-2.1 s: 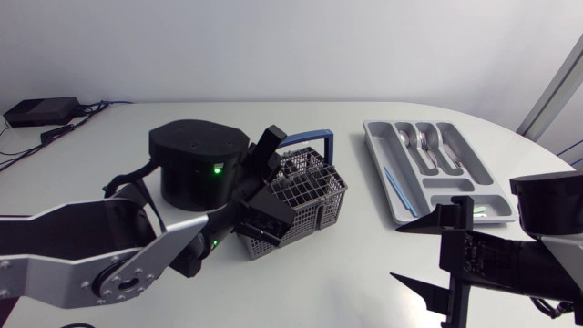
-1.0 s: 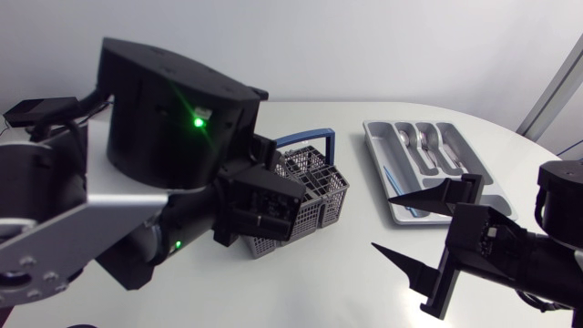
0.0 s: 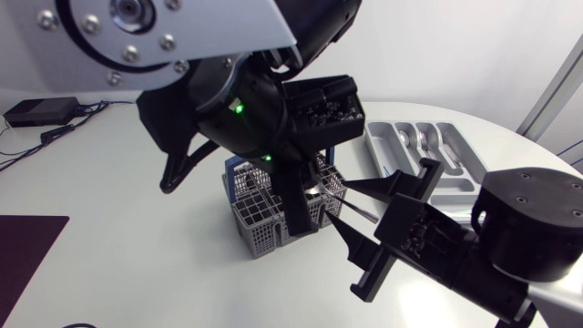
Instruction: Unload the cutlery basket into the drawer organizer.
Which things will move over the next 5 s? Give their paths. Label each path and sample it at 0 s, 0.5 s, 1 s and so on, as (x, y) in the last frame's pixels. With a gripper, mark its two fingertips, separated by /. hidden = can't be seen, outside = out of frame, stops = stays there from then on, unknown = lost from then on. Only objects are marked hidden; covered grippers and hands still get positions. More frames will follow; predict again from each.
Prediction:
small metal spoon: (341, 201) (338, 204) (343, 206) (349, 212) (374, 216) (416, 220) (452, 204) (463, 207) (460, 212) stops
robot's left gripper: (310, 180)/(311, 186) (307, 189)/(309, 195) (309, 187)/(311, 193) (311, 183)/(313, 189) (291, 147)/(294, 153) (289, 154)/(292, 159) (287, 169)/(289, 174) (290, 175)/(292, 180) (287, 174)/(289, 179) (275, 155)/(295, 197) (273, 152)/(292, 196)
robot's right gripper: (325, 214)/(342, 184) (323, 203)/(329, 191) (327, 201)/(327, 200) (333, 205)/(333, 205) (361, 216)/(361, 216) (409, 219)/(409, 219) (444, 206)/(444, 206) (459, 210)/(459, 210) (458, 208)/(458, 203) (458, 206)/(460, 187) (446, 218)/(453, 193)

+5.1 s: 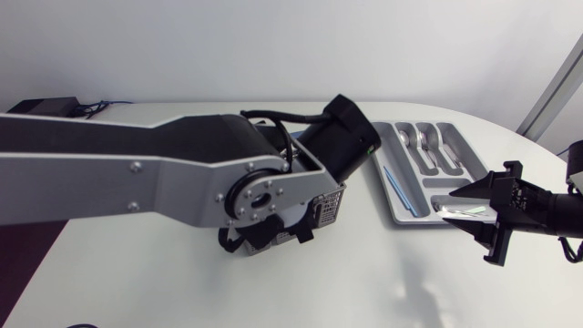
gray cutlery basket with blue handle: (283, 191) (283, 191) (283, 191) (283, 191) (279, 186) (270, 177) stops
robot's left gripper: (273, 158)/(291, 202) (291, 166)/(306, 211) (282, 153)/(302, 202) (247, 218)/(257, 274) (241, 226)/(252, 270) (219, 183)/(234, 221) (240, 162)/(253, 210) (268, 155)/(282, 199) (265, 156)/(277, 186) (263, 164)/(271, 186) (262, 165)/(269, 186)
robot's right gripper: (441, 222)/(448, 196) (424, 228)/(432, 203) (383, 230)/(390, 200) (367, 242)/(373, 211) (372, 242)/(379, 210) (373, 241)/(380, 208) (373, 245)/(381, 212) (364, 253)/(370, 221) (357, 250)/(364, 218) (353, 251)/(359, 219) (351, 247)/(358, 214)

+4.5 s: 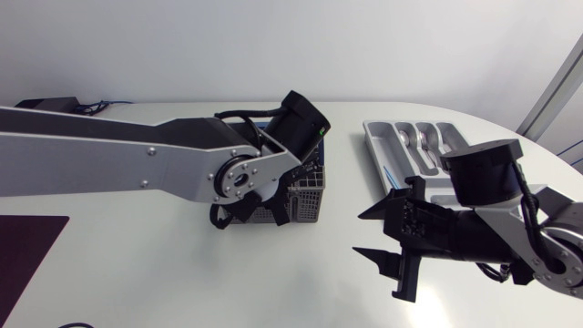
small metal spoon: hidden hidden hidden hidden hidden hidden hidden hidden hidden (305, 157) (328, 166)
robot's left gripper: (262, 164)/(270, 185) (262, 164)/(269, 185) (266, 167)/(270, 177) (266, 168)/(268, 173) (267, 167)/(268, 171) (265, 158)/(267, 163) (266, 141)/(267, 147) (265, 129)/(266, 135) (271, 123)/(273, 130) (286, 131)/(290, 136) (304, 155)/(309, 157)
robot's right gripper: (353, 251)/(359, 219) (351, 247)/(358, 215) (351, 248)/(358, 215) (352, 246)/(359, 212) (354, 245)/(362, 211) (357, 247)/(365, 212) (363, 252)/(370, 216) (367, 250)/(375, 212) (366, 243)/(377, 205) (376, 219)/(395, 180) (362, 210)/(386, 172)

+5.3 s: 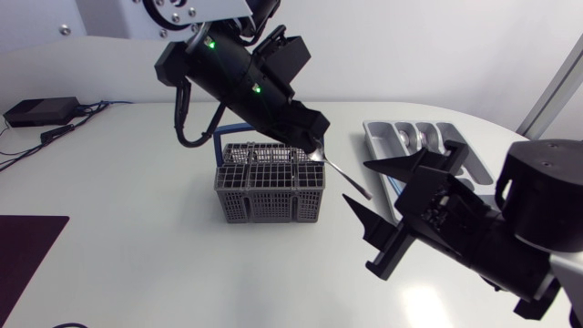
small metal spoon: (339, 171) (338, 168) (338, 167) (336, 170) (350, 178) (402, 197) (442, 211) (452, 211) (460, 210) stops
robot's left gripper: (311, 156)/(315, 158) (310, 154)/(315, 156) (311, 154)/(315, 156) (310, 155)/(315, 157) (292, 147)/(323, 156) (258, 107)/(294, 110) (221, 96)/(257, 105) (194, 106)/(230, 116) (178, 113)/(214, 123) (162, 124)/(198, 134) (185, 145)/(217, 156)
robot's right gripper: (343, 198)/(365, 165) (328, 183)/(340, 164) (324, 164)/(331, 155) (326, 162)/(327, 162) (333, 176)/(333, 175) (398, 197)/(398, 197) (443, 208)/(443, 208) (456, 208)/(456, 208) (456, 209)/(456, 207) (456, 204)/(459, 185) (380, 199)/(387, 175)

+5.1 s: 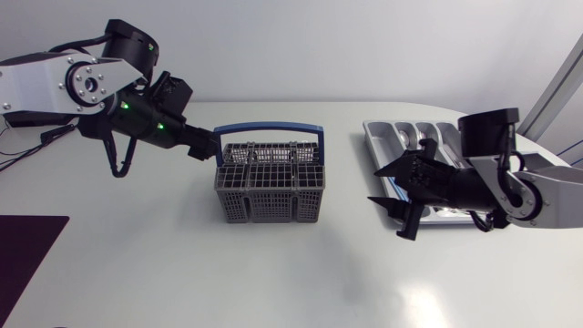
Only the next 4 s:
gray cutlery basket with blue handle: (270, 176) (270, 176) (278, 177) stops
robot's left gripper: (191, 147)/(223, 160) (212, 157)/(243, 173) (223, 158)/(254, 175) (211, 148)/(243, 163) (163, 134)/(200, 153) (112, 128)/(158, 146) (71, 139)/(123, 149) (53, 154)/(111, 162) (64, 185)/(118, 190)
robot's right gripper: (368, 200)/(375, 176) (345, 204)/(353, 180) (343, 205)/(351, 181) (342, 205)/(350, 180) (368, 196)/(389, 156) (400, 195)/(436, 156) (436, 186)/(489, 156) (461, 188)/(523, 168) (457, 198)/(513, 190)

